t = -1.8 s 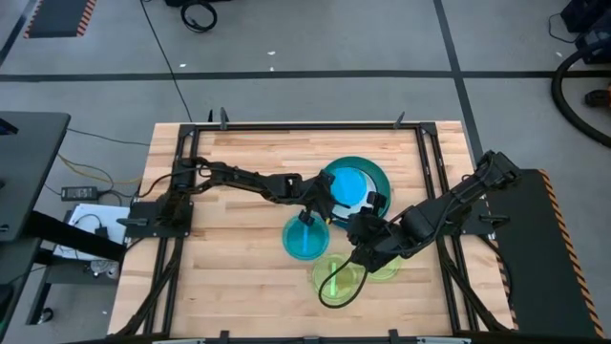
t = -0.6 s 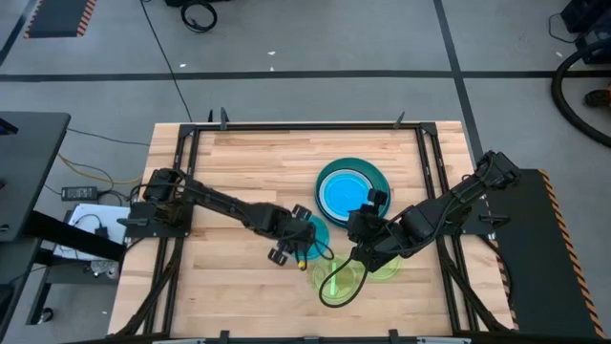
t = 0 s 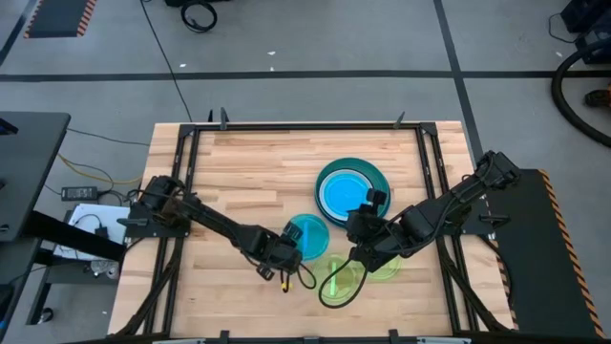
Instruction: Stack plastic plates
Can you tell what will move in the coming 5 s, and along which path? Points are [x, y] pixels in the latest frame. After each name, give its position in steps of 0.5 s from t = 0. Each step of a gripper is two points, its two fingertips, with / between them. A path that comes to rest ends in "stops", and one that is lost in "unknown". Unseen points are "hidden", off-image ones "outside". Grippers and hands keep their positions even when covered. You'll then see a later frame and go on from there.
translucent blue plastic plate: [305, 236] [304, 235] [303, 233] [320, 225] [339, 208] [343, 201] [347, 194] stops
robot's left gripper: [294, 248]/[289, 255] [289, 251]/[289, 251] [287, 248]/[286, 248] [301, 239]/[301, 239] [322, 226]/[322, 226] [331, 210]/[331, 210] [333, 209]/[328, 216] [322, 237]/[318, 244] [311, 253]/[308, 262] [302, 276]/[300, 285] [301, 280]/[300, 290]
robot's right gripper: [344, 223]/[347, 212] [344, 223]/[347, 213] [347, 227]/[350, 217] [357, 232]/[362, 223] [358, 234]/[362, 226] [356, 234]/[361, 226] [356, 233]/[360, 225] [356, 230]/[360, 222] [348, 250]/[350, 241] [362, 281]/[363, 272] [378, 287]/[379, 279]

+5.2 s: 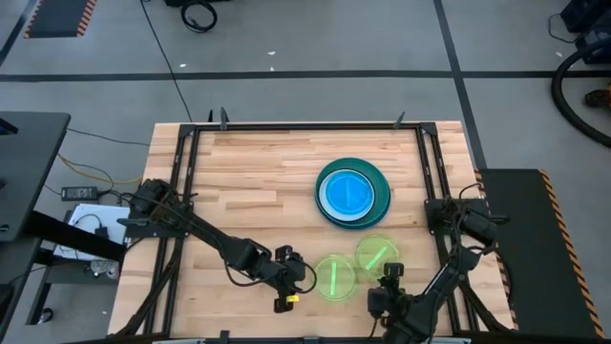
translucent green plastic plate: [378, 257] [378, 257] [380, 256] [387, 246] [376, 227] [366, 208] [358, 195] [349, 193] stops
robot's left gripper: [301, 281]/[302, 290] [309, 283]/[311, 292] [318, 287]/[319, 296] [319, 287]/[320, 296] [325, 280]/[324, 289] [317, 254]/[316, 264] [322, 239]/[321, 249] [321, 244]/[321, 255] [322, 245]/[321, 256] [325, 246]/[324, 256] [315, 255]/[313, 265]
robot's right gripper: [379, 287]/[380, 279] [379, 282]/[380, 275] [381, 280]/[381, 277] [388, 271]/[388, 270] [359, 249]/[359, 248] [356, 223]/[356, 223] [363, 215]/[362, 214] [356, 208]/[356, 207] [357, 212]/[356, 210] [358, 214]/[356, 206] [357, 239]/[356, 230]

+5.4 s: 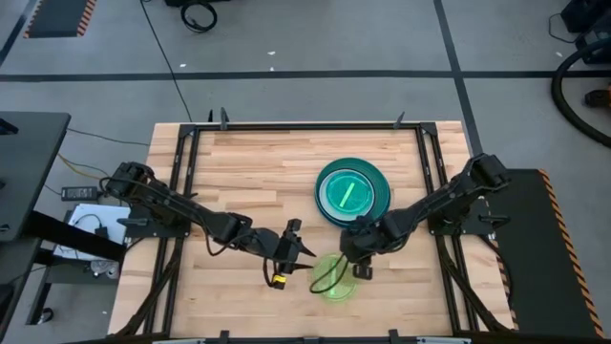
translucent green plastic plate: [334, 277] [334, 277] [335, 277] [337, 273] [335, 266] [332, 243] [338, 226] [344, 209] [348, 195] stops
robot's left gripper: [316, 257]/[313, 267] [294, 260]/[292, 270] [289, 254]/[288, 265] [282, 268]/[281, 279] [280, 272]/[279, 283] [280, 274]/[280, 285] [280, 274]/[280, 285] [281, 265]/[282, 276] [293, 249]/[293, 260] [277, 226]/[276, 236] [249, 210]/[249, 219]
robot's right gripper: [352, 257]/[352, 248] [350, 264]/[354, 256] [353, 266]/[356, 258] [347, 254]/[348, 250] [341, 247]/[341, 247] [340, 218]/[340, 218] [350, 181]/[350, 181] [363, 168]/[363, 168] [358, 178]/[360, 176] [358, 170]/[362, 165] [352, 156]/[354, 150]

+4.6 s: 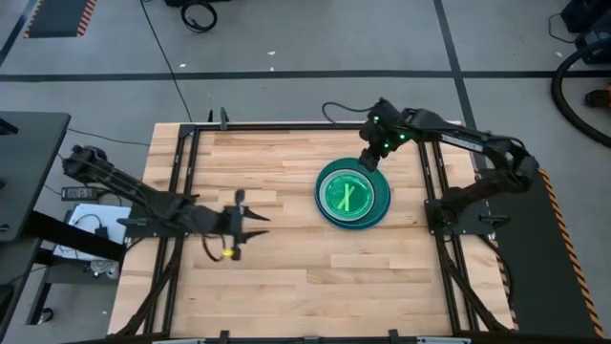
robot's left gripper: [271, 221]/[271, 231] [243, 205]/[243, 214] [236, 203]/[236, 212] [234, 202]/[234, 212] [230, 198]/[230, 208] [230, 193]/[230, 202] stops
robot's right gripper: [357, 165]/[361, 160] [356, 151]/[358, 145] [373, 146]/[374, 143] [387, 138]/[387, 135] [391, 152]/[388, 149] [392, 150]/[391, 145] stops

